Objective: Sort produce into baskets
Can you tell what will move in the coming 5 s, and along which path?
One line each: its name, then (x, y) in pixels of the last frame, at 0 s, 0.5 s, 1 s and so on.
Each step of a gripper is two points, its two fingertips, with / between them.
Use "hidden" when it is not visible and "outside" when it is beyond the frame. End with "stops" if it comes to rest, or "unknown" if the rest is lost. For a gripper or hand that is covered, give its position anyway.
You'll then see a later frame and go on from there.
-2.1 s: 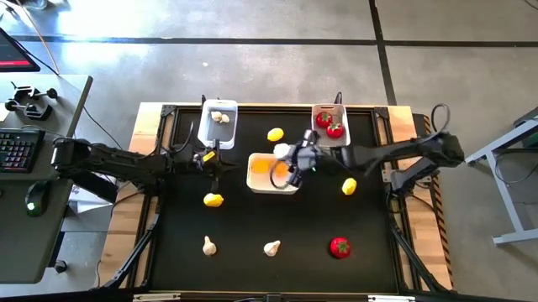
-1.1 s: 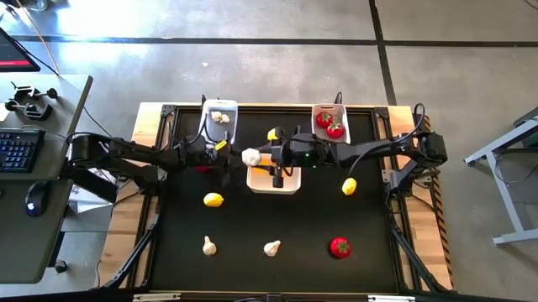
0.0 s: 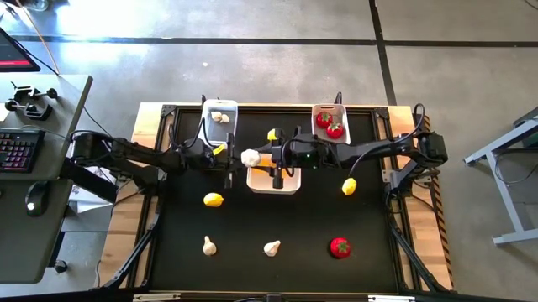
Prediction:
large white garlic bulb: (250, 158) (251, 151) (248, 141) (233, 127) (223, 121) (222, 124) (224, 130) hidden hidden hidden (224, 130)
left gripper: (249, 154)/(248, 167) (250, 152)/(249, 161) (246, 146)/(245, 151) (232, 130)/(230, 136) (224, 121)/(219, 128) (225, 119)/(217, 129) (228, 117)/(215, 133) (235, 128)/(229, 144) (244, 137)/(238, 149) (245, 140)/(242, 147) (246, 143)/(245, 146)
right gripper: (255, 150)/(254, 166) (255, 140)/(253, 159) (264, 131)/(261, 148) (276, 126)/(274, 133) (278, 124)/(277, 128) (280, 128)/(278, 132) (282, 134)/(281, 138) (295, 134)/(295, 138) (298, 143)/(298, 146) (288, 135)/(287, 142) (279, 127)/(278, 140)

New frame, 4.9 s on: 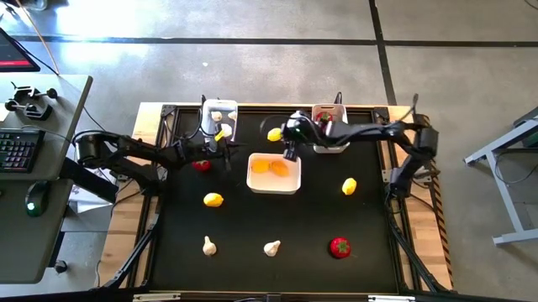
yellow lemon: (275, 134) (275, 134) (274, 131) (270, 130) (272, 150) (274, 170) hidden hidden hidden (288, 174) (288, 174)
left gripper: (246, 143)/(245, 146) (243, 143)/(242, 146) (240, 142)/(240, 144) (240, 141)/(240, 143) (241, 141)/(240, 143) (241, 141)/(240, 143) (241, 141)/(240, 144) (241, 142)/(240, 145) (239, 145)/(237, 150) (237, 149)/(234, 155) (225, 156)/(217, 163)
right gripper: (280, 128)/(279, 139) (275, 125)/(276, 140) (273, 125)/(275, 137) (270, 124)/(272, 136) (272, 143)/(273, 156) (274, 163)/(274, 176) (280, 165)/(279, 180) (282, 162)/(281, 180) (282, 152)/(285, 170) (282, 140)/(291, 158) (287, 137)/(294, 152)

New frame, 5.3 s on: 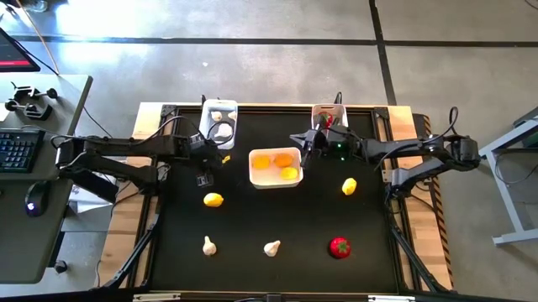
red tomato: hidden (196, 164) (187, 169) (188, 166) (194, 165) (193, 165) (194, 165) (194, 162) (195, 162) (200, 164) (225, 161)
left gripper: (217, 161)/(205, 168) (213, 164)/(190, 168) (210, 164)/(185, 165) (207, 164)/(181, 164) (206, 164)/(182, 164) (205, 164)/(182, 164) (206, 163)/(184, 164) (204, 161)/(186, 164) (205, 159)/(189, 165) (207, 159)/(194, 168) (226, 154)/(219, 166)
right gripper: (290, 136)/(296, 149) (290, 136)/(296, 149) (290, 136)/(296, 149) (290, 137)/(296, 149) (290, 137)/(296, 149) (290, 137)/(296, 149) (290, 137)/(296, 149) (291, 137)/(296, 149) (291, 138)/(296, 149) (291, 138)/(296, 150) (290, 148)/(292, 153)

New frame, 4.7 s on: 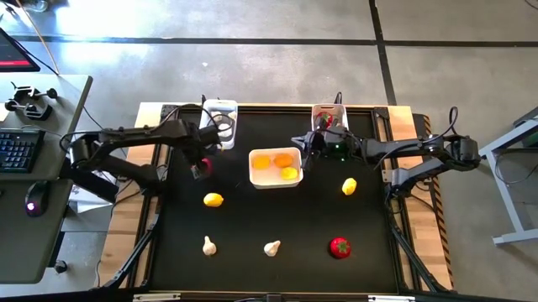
red tomato: (202, 165) (237, 157) (262, 148) (276, 143) (281, 139) (289, 159) (274, 171) (261, 175) stops
left gripper: (208, 159)/(196, 169) (237, 150)/(231, 163) (261, 143)/(257, 155) (274, 137)/(270, 149) (279, 133)/(275, 144) (277, 125)/(276, 134) (269, 134)/(268, 140) (260, 147)/(259, 150) (253, 154)/(252, 157) stops
right gripper: (291, 138)/(296, 150) (287, 148)/(288, 154) (284, 144)/(281, 155) (286, 136)/(279, 154) (289, 133)/(280, 151) (292, 131)/(282, 149) (289, 147)/(283, 160) (282, 163)/(280, 170) (271, 167)/(270, 174) (263, 164)/(261, 177) (259, 164)/(256, 178)

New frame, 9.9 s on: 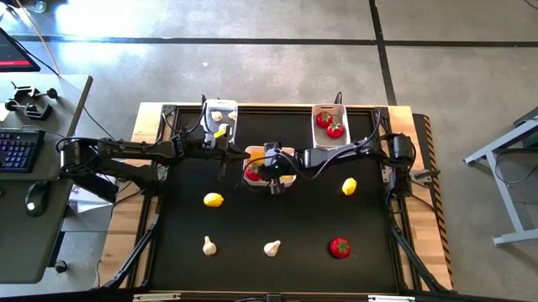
red tomato: (253, 172) (253, 171) (254, 172) (254, 172) (253, 172) (253, 171) (254, 169) (262, 155) (306, 125) (312, 127) (319, 129)
left gripper: (250, 154)/(250, 157) (250, 154)/(250, 157) (247, 160)/(246, 162) (241, 166)/(240, 169) stops
right gripper: (255, 164)/(255, 180) (255, 163)/(255, 180) (254, 164)/(254, 180) (253, 164)/(254, 180) (253, 164)/(254, 179) (253, 164)/(254, 179) (254, 162)/(255, 176) (261, 148)/(263, 163) (305, 118)/(306, 133) (311, 120)/(312, 135) (318, 122)/(318, 137)

